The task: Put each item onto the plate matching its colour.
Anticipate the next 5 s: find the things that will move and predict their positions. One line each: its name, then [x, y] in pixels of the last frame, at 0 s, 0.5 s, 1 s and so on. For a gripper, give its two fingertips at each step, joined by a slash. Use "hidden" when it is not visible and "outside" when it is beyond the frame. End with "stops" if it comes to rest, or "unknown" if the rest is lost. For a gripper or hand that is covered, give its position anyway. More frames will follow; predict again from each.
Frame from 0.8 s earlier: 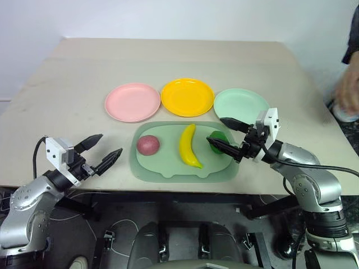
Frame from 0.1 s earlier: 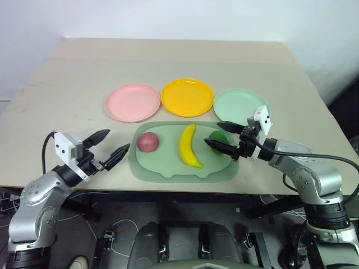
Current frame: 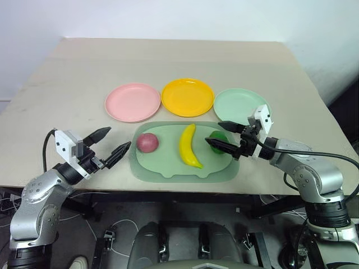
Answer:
green lime: [219, 142] [219, 141] [220, 133] [231, 107] [238, 101] hidden [241, 99] [241, 99] [241, 99] [240, 99] [236, 98]
yellow banana: [188, 146] [188, 146] [187, 146] [187, 146] [187, 146] [187, 146] [187, 146] [186, 147] [184, 145] [177, 104] [180, 95]
right gripper: [205, 138]/[218, 123] [206, 144]/[220, 130] [209, 140]/[223, 127] [220, 111]/[233, 99] [224, 101]/[238, 90] [197, 110]/[215, 103] [178, 141]/[196, 136] [173, 149]/[190, 143] [177, 152]/[189, 146] [170, 113]/[183, 106] [173, 106]/[186, 101]

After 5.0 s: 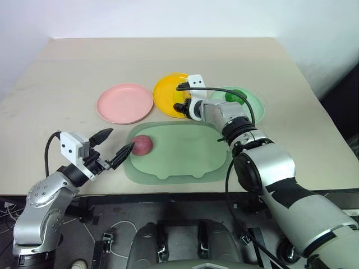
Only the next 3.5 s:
round reddish-purple fruit: [141, 145] [141, 145] [142, 145] [143, 144] [137, 138] [123, 115] [118, 98] [124, 107]
left gripper: [113, 129]/[135, 143] [109, 128]/[132, 142] [121, 131]/[141, 144] [133, 133]/[150, 145] [133, 129]/[148, 140] [117, 110]/[132, 115] [113, 96]/[128, 96] [115, 101]/[137, 101]
right gripper: [173, 106]/[186, 101] [165, 92]/[185, 87] [173, 114]/[190, 104] [181, 136]/[196, 121] [187, 148]/[200, 130] [188, 145]/[202, 128] [189, 142]/[204, 126] [190, 138]/[206, 124]

